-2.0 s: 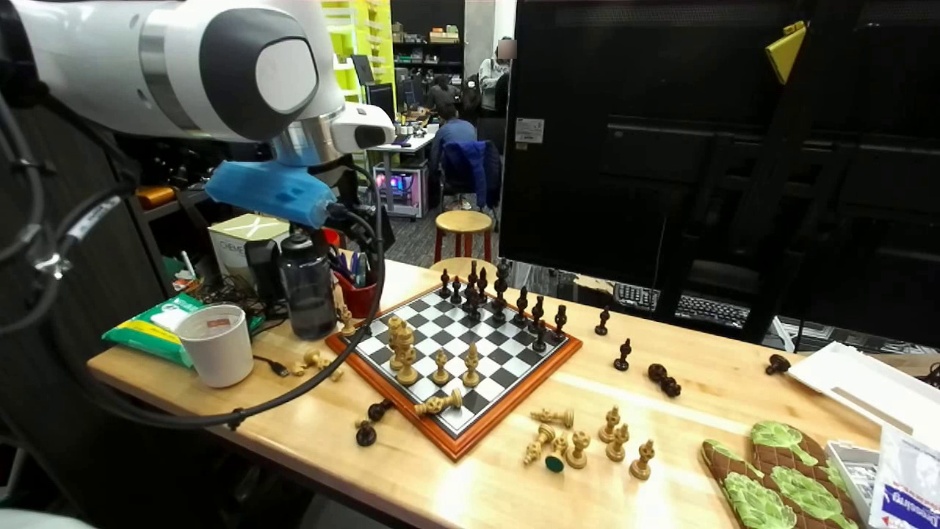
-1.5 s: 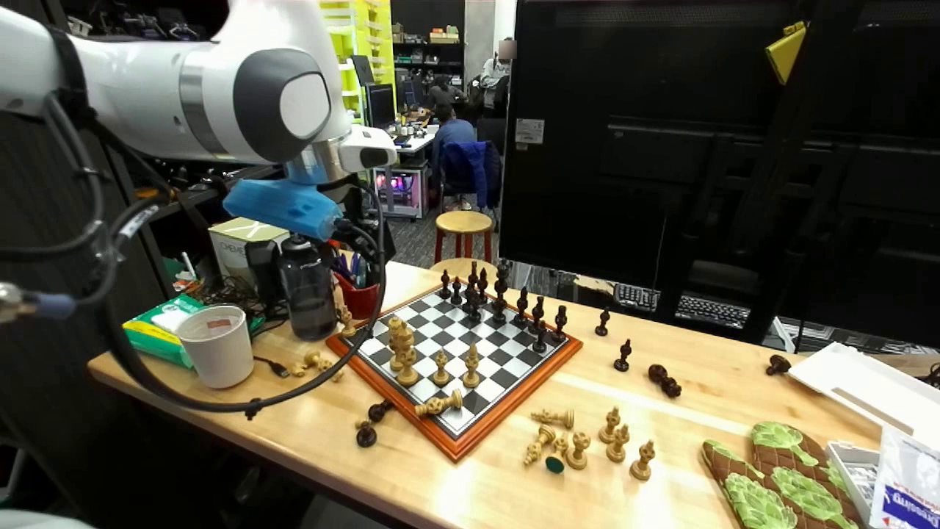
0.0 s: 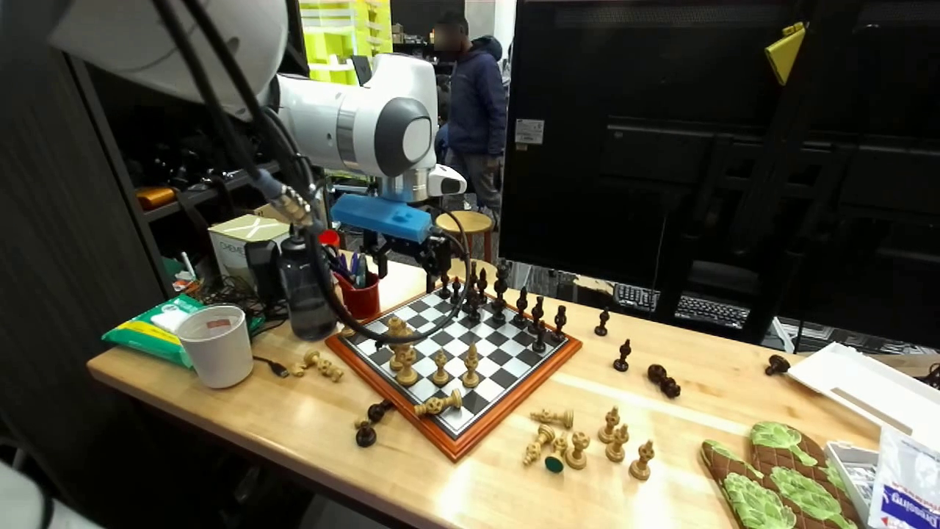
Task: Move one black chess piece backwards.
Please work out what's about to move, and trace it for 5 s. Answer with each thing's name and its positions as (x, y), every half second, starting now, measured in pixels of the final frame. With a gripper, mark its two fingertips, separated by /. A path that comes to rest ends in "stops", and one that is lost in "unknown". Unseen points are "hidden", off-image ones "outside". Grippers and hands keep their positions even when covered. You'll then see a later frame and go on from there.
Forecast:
gripper: (429, 292)/(385, 279) (455, 304)/(414, 291) (469, 311)/(430, 297) (479, 316)/(443, 300) (480, 318)/(445, 302) (482, 325)/(447, 308) (486, 338)/(452, 320) (489, 338)/(456, 321) (493, 336)/(460, 319) stops

